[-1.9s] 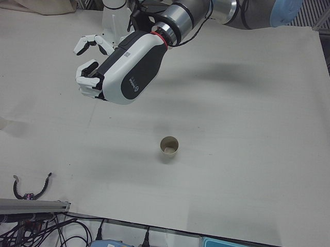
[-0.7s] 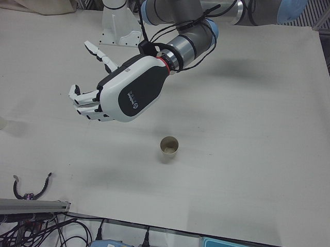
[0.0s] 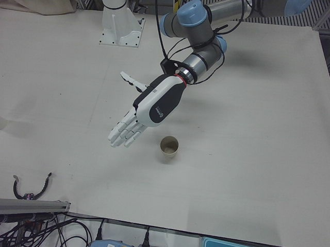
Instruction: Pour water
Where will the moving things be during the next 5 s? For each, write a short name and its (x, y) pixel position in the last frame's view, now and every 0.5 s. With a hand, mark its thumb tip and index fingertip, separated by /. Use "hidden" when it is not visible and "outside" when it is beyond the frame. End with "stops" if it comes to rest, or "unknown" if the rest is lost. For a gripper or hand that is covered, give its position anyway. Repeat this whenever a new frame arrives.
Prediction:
right five-fingered robot hand: (122, 73)/(109, 138) (137, 96)/(136, 153) (151, 108)/(155, 163) (163, 118)/(171, 171) (166, 121)/(174, 172) (170, 123)/(177, 172) (167, 126)/(174, 173) (164, 127)/(170, 174) (163, 129)/(164, 167) (162, 130)/(158, 159) (160, 131)/(157, 154)

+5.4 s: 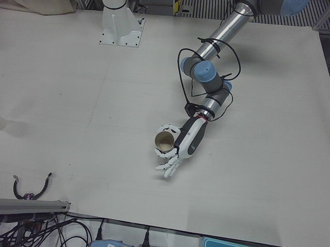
beige cup: (165, 143) (158, 136) (151, 128) (145, 121) (149, 120) (154, 120) (158, 119) (164, 119) (170, 118) (173, 118) (176, 118)
right five-fingered robot hand: (158, 131)/(155, 150) (150, 124)/(147, 144) (144, 117)/(141, 137) (138, 109)/(134, 129) (142, 108)/(138, 128) (146, 107)/(142, 128) (150, 107)/(147, 128) (156, 107)/(153, 127) (162, 107)/(159, 127) (165, 107)/(162, 127) (167, 107)/(165, 127)

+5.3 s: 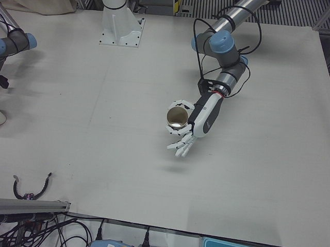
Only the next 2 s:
beige cup: (177, 118) (180, 118) (181, 118) (170, 115) (159, 113)
right five-fingered robot hand: (169, 108)/(167, 127) (172, 108)/(169, 127) (173, 107)/(170, 126) (162, 104)/(159, 123) (152, 101)/(148, 120)

